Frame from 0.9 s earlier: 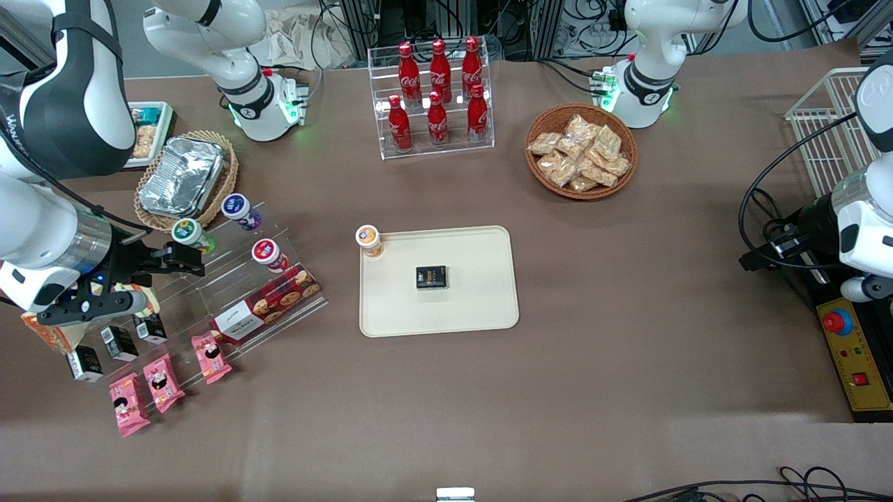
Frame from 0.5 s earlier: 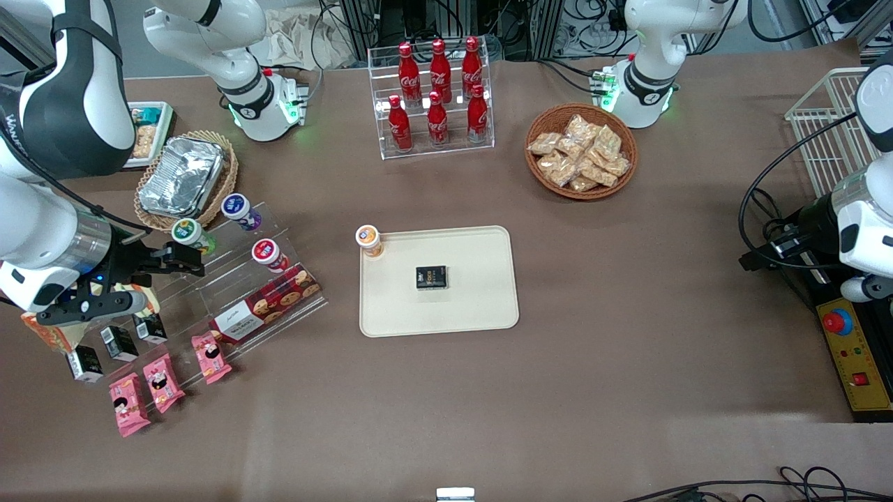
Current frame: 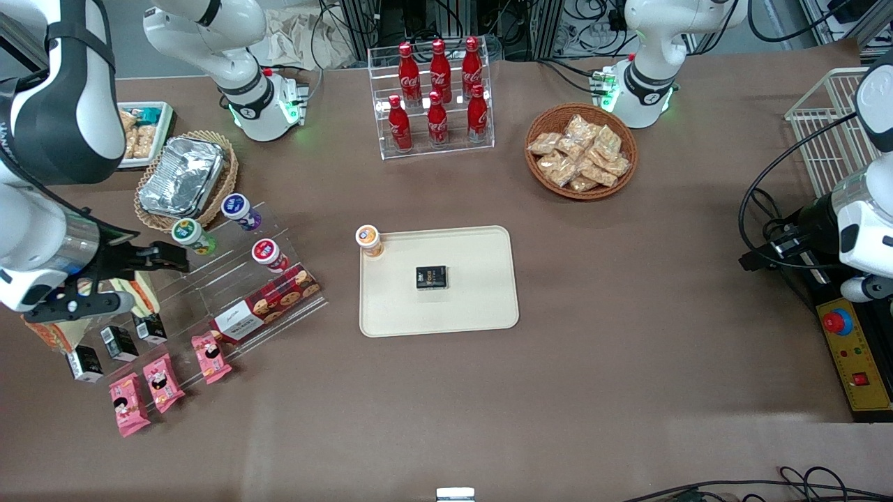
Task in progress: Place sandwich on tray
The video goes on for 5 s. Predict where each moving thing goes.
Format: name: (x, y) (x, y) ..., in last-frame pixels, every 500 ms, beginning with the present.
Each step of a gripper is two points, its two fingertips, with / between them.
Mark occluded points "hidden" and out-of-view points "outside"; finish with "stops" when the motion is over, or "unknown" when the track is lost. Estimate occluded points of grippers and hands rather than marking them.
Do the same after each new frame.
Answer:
wrapped triangular sandwich: (63, 315) (63, 315) (63, 315) (63, 315) (63, 315) (60, 317) (71, 319) (106, 321) (178, 320) (283, 316) (387, 313)
gripper: (133, 274)/(183, 267) (51, 266)/(103, 267) (15, 284)/(69, 285) (4, 308)/(58, 304) (13, 315)/(64, 309) (33, 314)/(68, 308) (38, 315)/(55, 310) (48, 317)/(66, 308) (197, 300)/(209, 286) (349, 298)/(355, 283) (417, 307)/(420, 294)

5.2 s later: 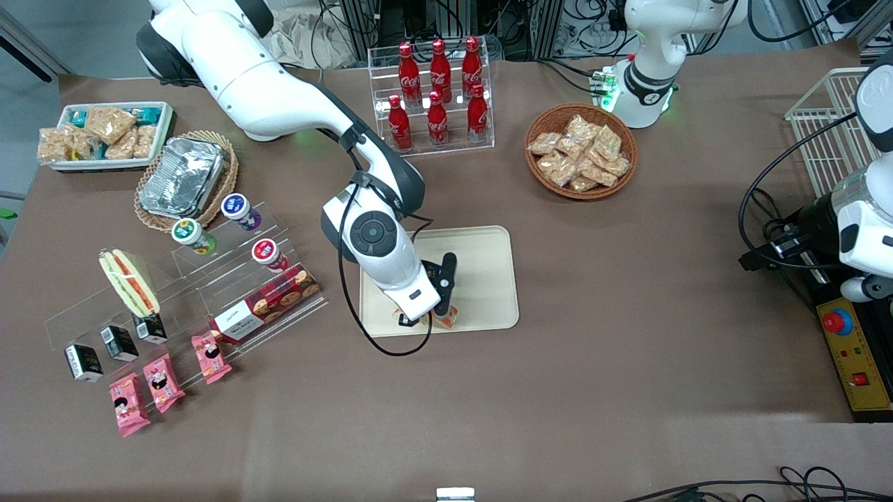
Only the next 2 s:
wrapped triangular sandwich: (431, 311) (444, 307) stops
gripper: (419, 314)/(421, 301) (430, 313)/(434, 283) (379, 330)/(395, 291) (261, 322)/(301, 286) (156, 304)/(207, 281)

